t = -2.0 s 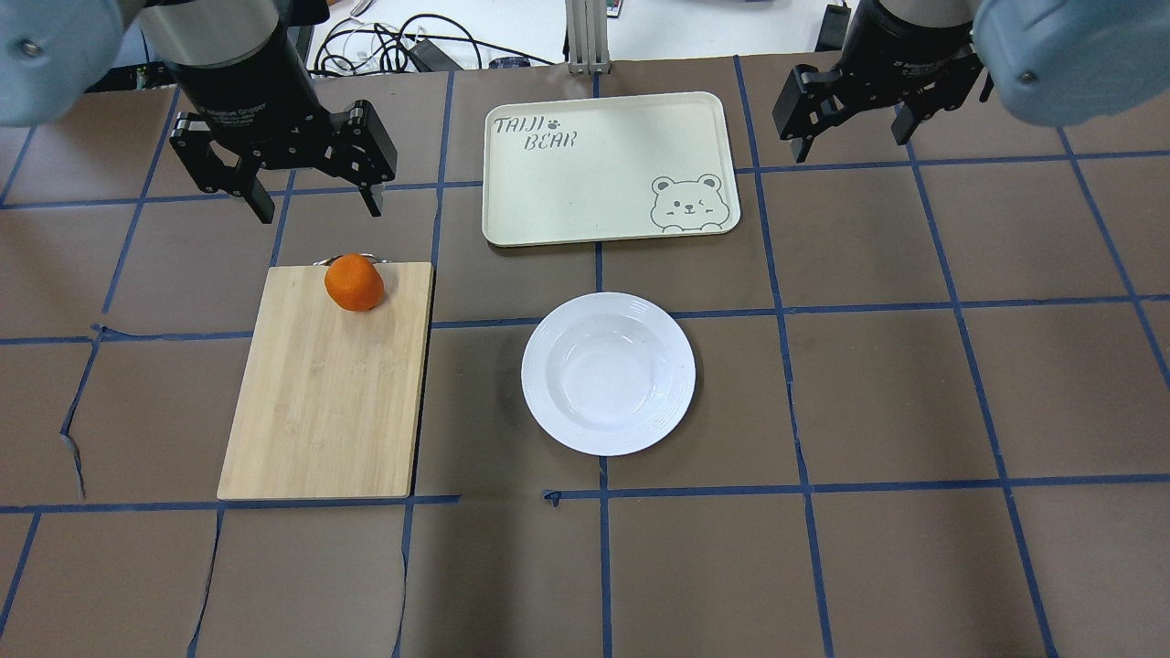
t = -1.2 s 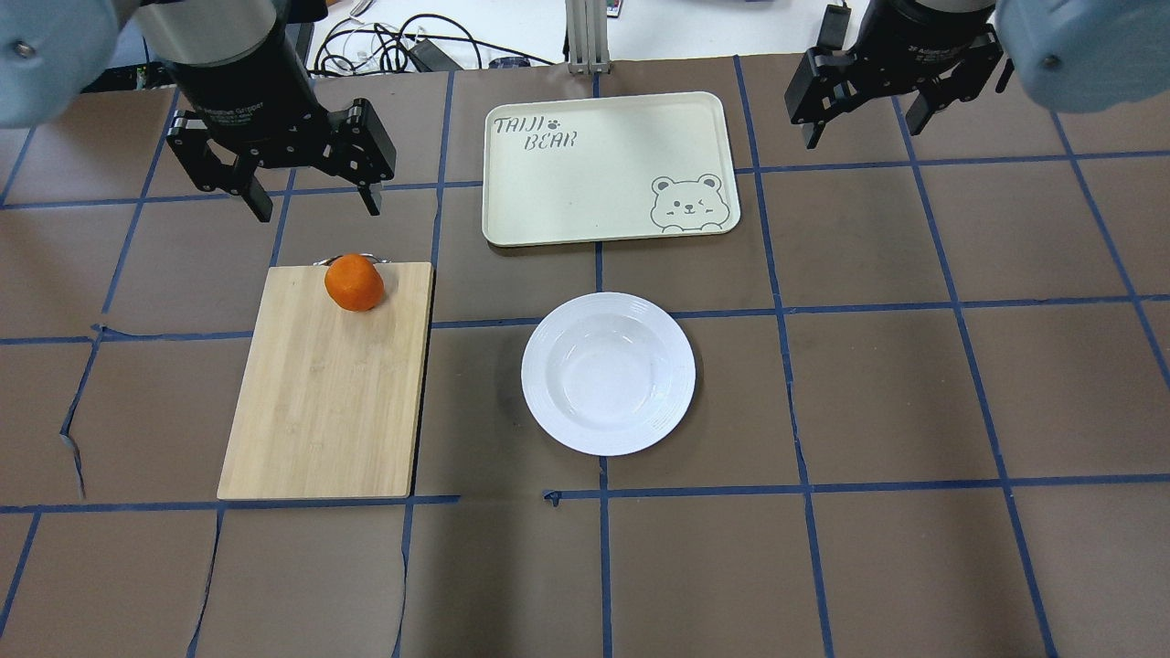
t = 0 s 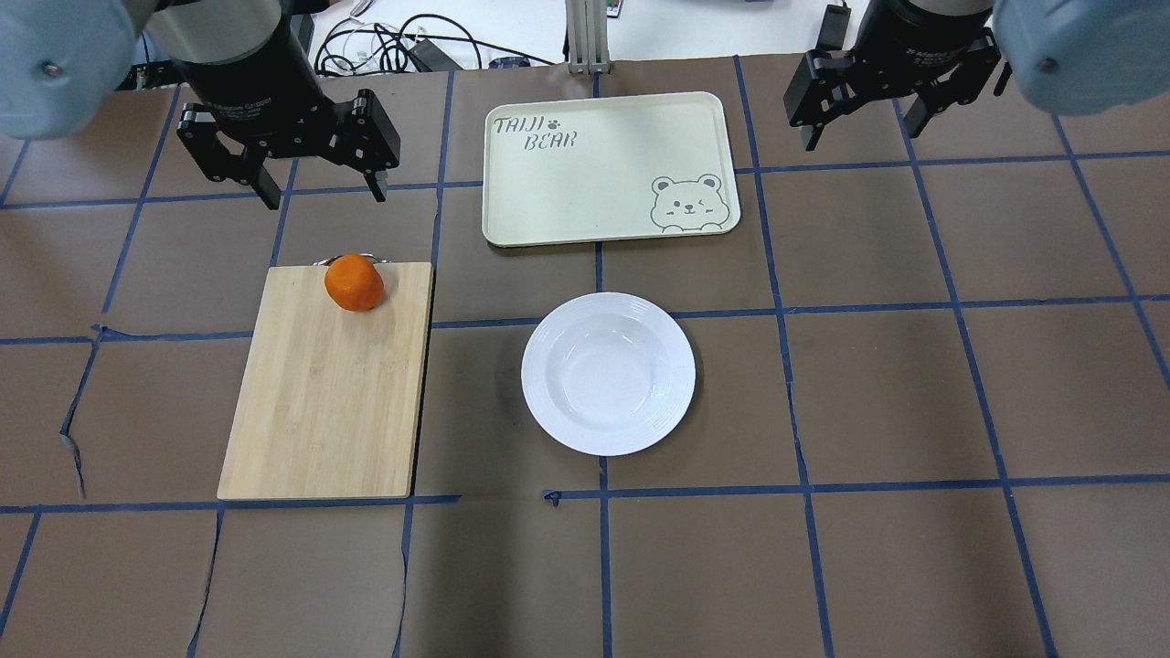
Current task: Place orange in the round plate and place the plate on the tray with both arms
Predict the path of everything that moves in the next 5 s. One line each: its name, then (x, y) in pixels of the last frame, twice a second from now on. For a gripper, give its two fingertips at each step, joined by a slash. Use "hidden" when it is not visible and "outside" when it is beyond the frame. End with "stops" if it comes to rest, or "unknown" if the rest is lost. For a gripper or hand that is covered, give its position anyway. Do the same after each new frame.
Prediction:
orange: (355, 281) (355, 281) (355, 281) (355, 281) (355, 281) (355, 281) (355, 281) (355, 281) (351, 277) (402, 265) (514, 307)
robot's left gripper: (279, 204)/(376, 196) (292, 200)/(386, 188) (280, 206)/(374, 192) (272, 201)/(366, 186) (301, 183)/(383, 169) (319, 213)/(387, 202) (326, 259)/(390, 250) (321, 287)/(384, 282) (329, 289)/(379, 286) (381, 278)/(432, 271) (527, 320)/(580, 309)

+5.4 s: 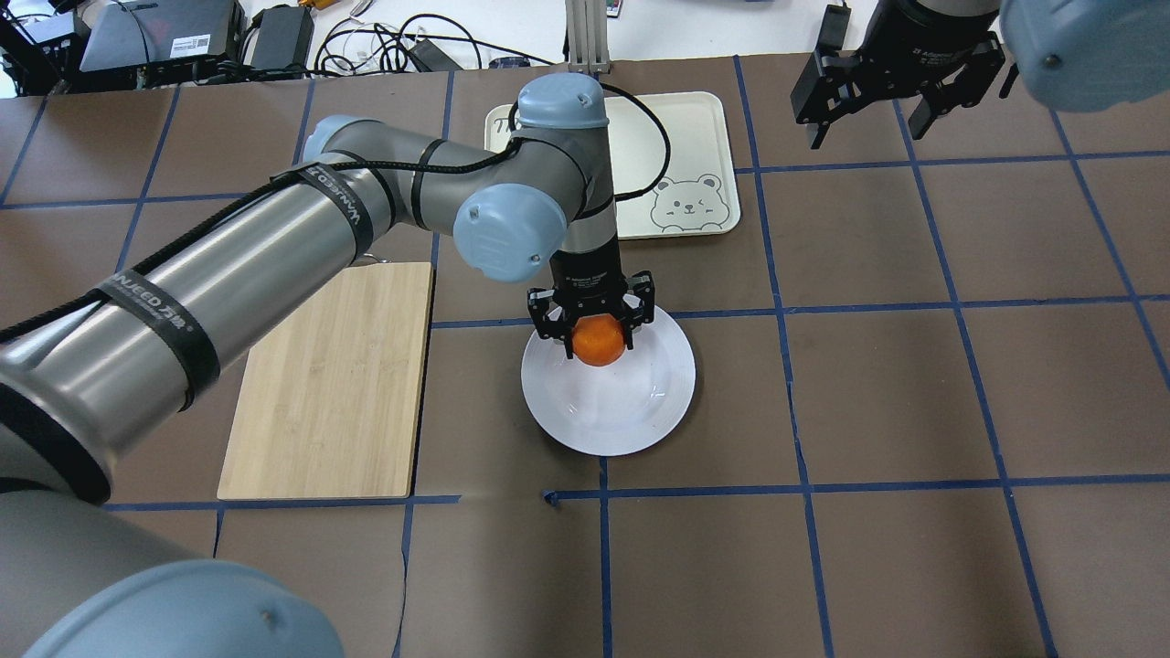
white round plate: (607, 373) (607, 373) (607, 373) (607, 373) (607, 373) (607, 373) (607, 373) (607, 373) (604, 373) (604, 364) (608, 348)
robot's left gripper: (574, 350)/(626, 342) (578, 365)/(631, 355) (562, 333)/(632, 319) (498, 256)/(579, 237) (373, 255)/(465, 238) (261, 236)/(358, 213) (250, 218)/(345, 195) stops
robot's right gripper: (816, 141)/(909, 133) (814, 134)/(908, 125) (802, 134)/(893, 125) (746, 188)/(823, 188) (698, 270)/(764, 279) (661, 330)/(719, 347) (654, 337)/(709, 358) (644, 345)/(699, 365) (641, 364)/(686, 380) (649, 371)/(670, 379) (658, 368)/(662, 369)

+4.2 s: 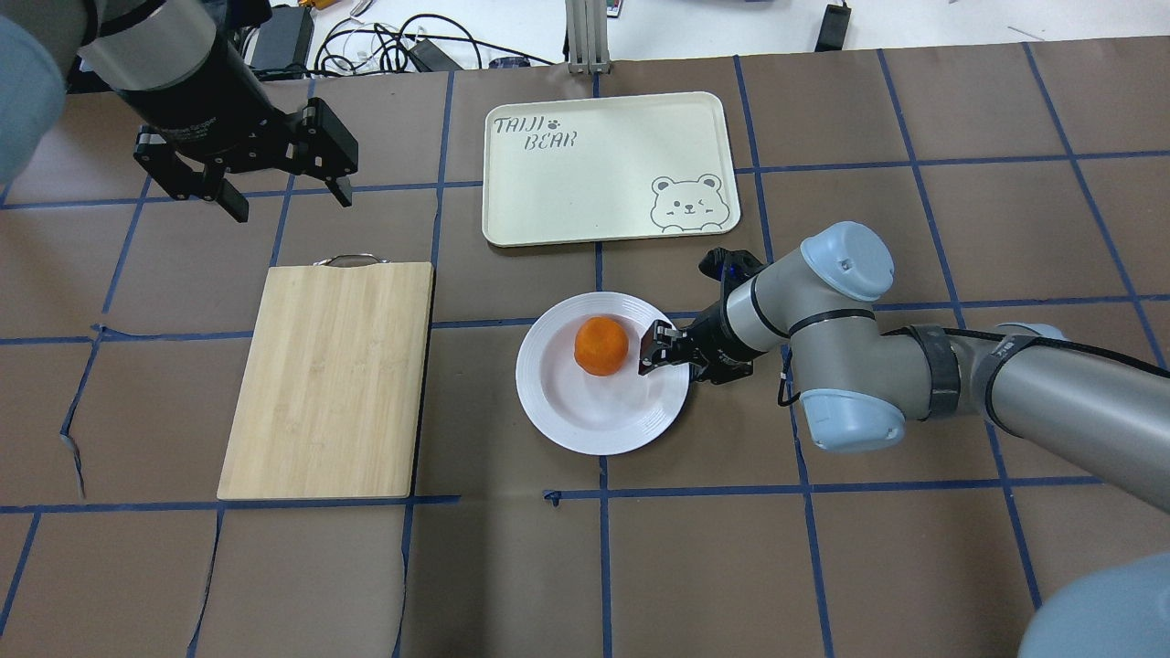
orange: (601, 345) (604, 330) (606, 316) (601, 289) (592, 257) (579, 208) (574, 161) (572, 139) (580, 149) (628, 153) (627, 157)
white round plate: (601, 373) (605, 357) (609, 341) (613, 310) (617, 270) (613, 209) (607, 159) (603, 140) (598, 154) stops
robot's right gripper: (642, 366)/(682, 380) (656, 374)/(662, 376) (660, 354)/(663, 355) (668, 301)/(671, 303) (670, 263)/(673, 264) (656, 210)/(659, 212) (645, 132)/(647, 134) (646, 141)/(649, 144) (654, 126)/(685, 151) (722, 109)/(778, 132) (783, 124)/(861, 136)

